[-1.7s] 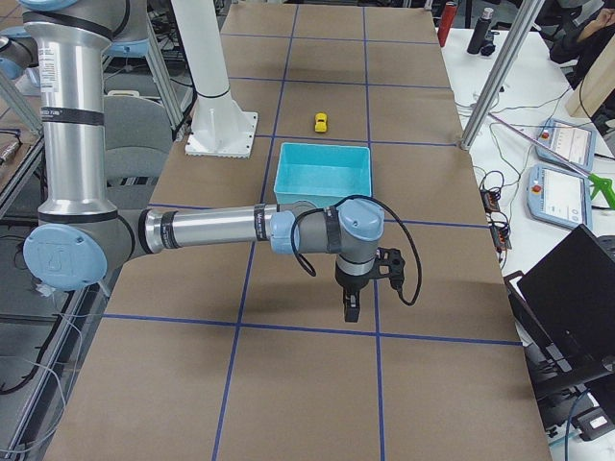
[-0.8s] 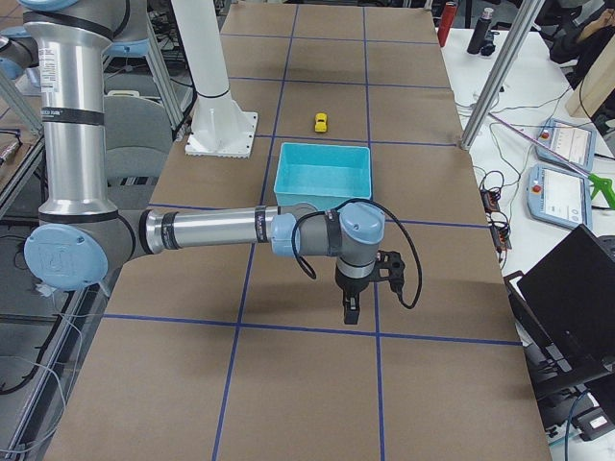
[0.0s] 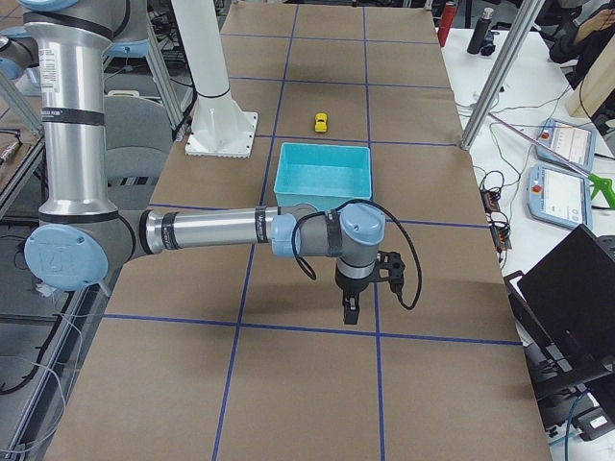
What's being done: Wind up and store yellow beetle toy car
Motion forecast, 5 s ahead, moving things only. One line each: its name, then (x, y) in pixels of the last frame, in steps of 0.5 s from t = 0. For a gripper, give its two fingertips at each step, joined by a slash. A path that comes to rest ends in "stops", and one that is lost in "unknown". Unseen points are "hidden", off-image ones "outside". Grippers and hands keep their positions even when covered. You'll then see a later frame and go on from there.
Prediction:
robot's left gripper: outside/(354, 5) (366, 27)/(357, 33) (370, 52)/(358, 58) (364, 74)/(348, 80) (347, 91)/(328, 95) (338, 109)/(318, 109) (327, 121)/(307, 120) (329, 125)/(308, 125) (331, 126)/(311, 126) stops

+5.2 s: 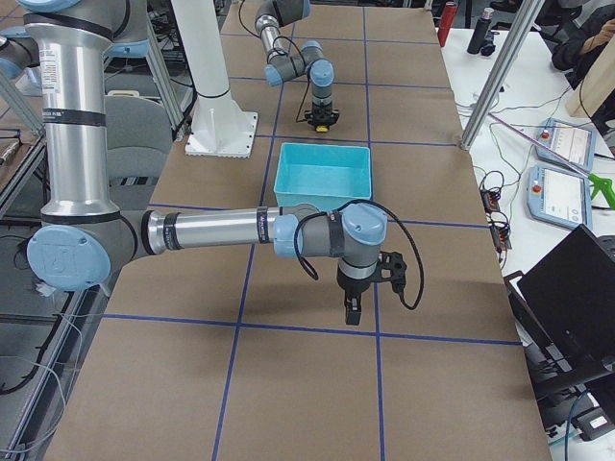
yellow beetle toy car: (322, 123) (332, 103) (343, 83) (353, 64) (357, 67) (359, 72) (359, 74) (359, 77) stops
robot's left gripper: (327, 127)/(316, 128) (337, 115)/(326, 116) (350, 90)/(339, 90) (358, 69)/(348, 69) (361, 72)/(350, 71) (364, 77)/(354, 77) (365, 81)/(355, 81) (364, 82)/(354, 82) (361, 84)/(351, 84) stops

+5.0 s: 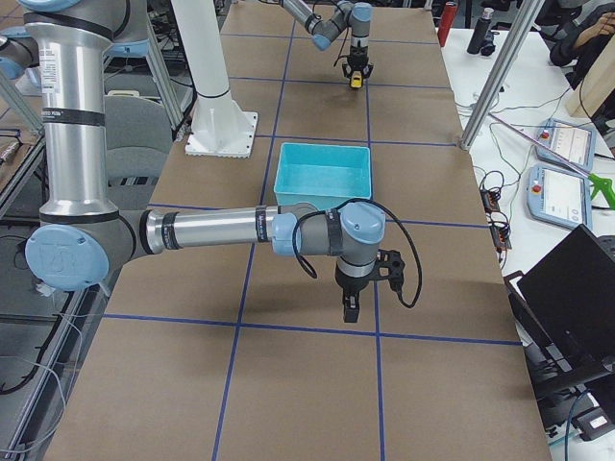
yellow beetle toy car: (356, 80) (355, 79) (354, 78) (352, 77) (351, 76) (349, 74) (348, 73) (346, 71) stops
robot's left gripper: (360, 85)/(350, 85) (360, 86)/(350, 86) (358, 84)/(348, 83) (356, 82)/(346, 82) (354, 81)/(344, 80) (353, 79)/(343, 78) (351, 78)/(342, 77) (351, 76)/(341, 75) stops

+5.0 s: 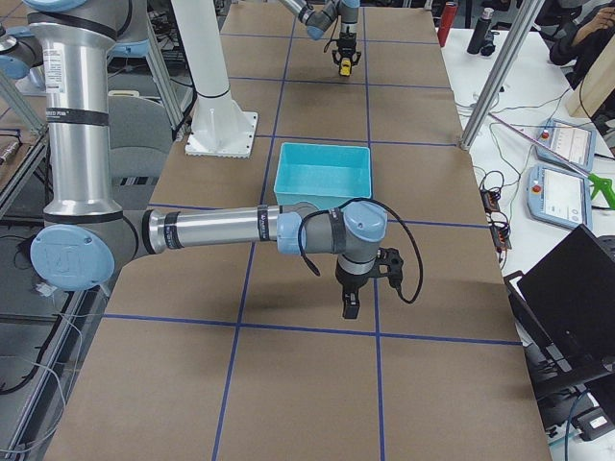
yellow beetle toy car: (345, 67) (344, 67) (342, 76) (336, 108) (331, 124) (326, 139) (324, 148) hidden hidden (324, 148) (324, 148)
robot's left gripper: (349, 72)/(339, 72) (348, 72)/(339, 71) (352, 70)/(336, 68) (353, 69)/(336, 67) (360, 57)/(343, 57) (364, 32)/(350, 36) (365, 8)/(358, 15) outside/(349, 5) outside outside outside
robot's right gripper: (345, 284)/(347, 315) (345, 283)/(347, 315) (345, 283)/(347, 315) (345, 283)/(347, 315) (344, 282)/(347, 314) (347, 279)/(350, 310) (366, 243)/(370, 272) (371, 180)/(381, 204) (338, 113)/(354, 131) (316, 110)/(339, 118) (318, 126)/(341, 128)

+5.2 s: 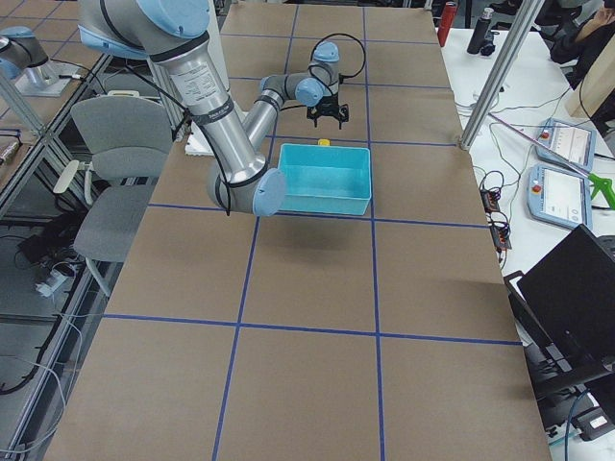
yellow beetle toy car: (324, 148) (324, 148) (324, 148) (324, 146) (323, 143) (325, 134) (329, 140) (333, 147) (334, 159) (331, 177) (330, 185)
robot's right gripper: (316, 127)/(338, 129) (311, 135)/(333, 136) (316, 141)/(338, 141) (316, 145)/(337, 145) (314, 147)/(330, 147) (321, 132)/(331, 132) (334, 106)/(346, 107) (329, 131)/(342, 131) (333, 168)/(345, 167) (329, 182)/(341, 182) (320, 170)/(343, 170)

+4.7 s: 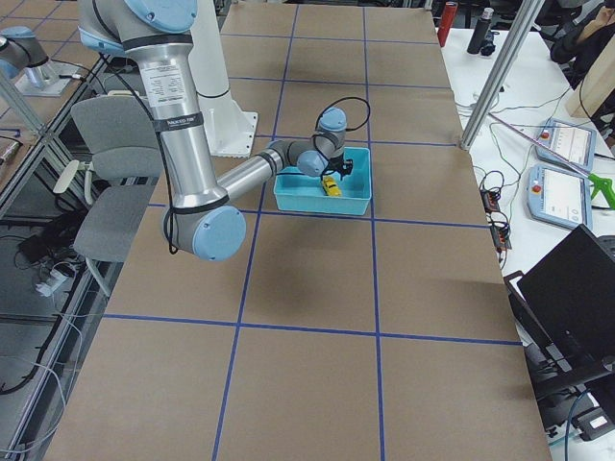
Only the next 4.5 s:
robot's right gripper: (324, 180)/(340, 180) (325, 151)/(350, 155) (359, 138)/(380, 154) (369, 187)/(383, 211) (359, 219)/(367, 248) (344, 257)/(347, 287) (334, 279)/(334, 311) stops

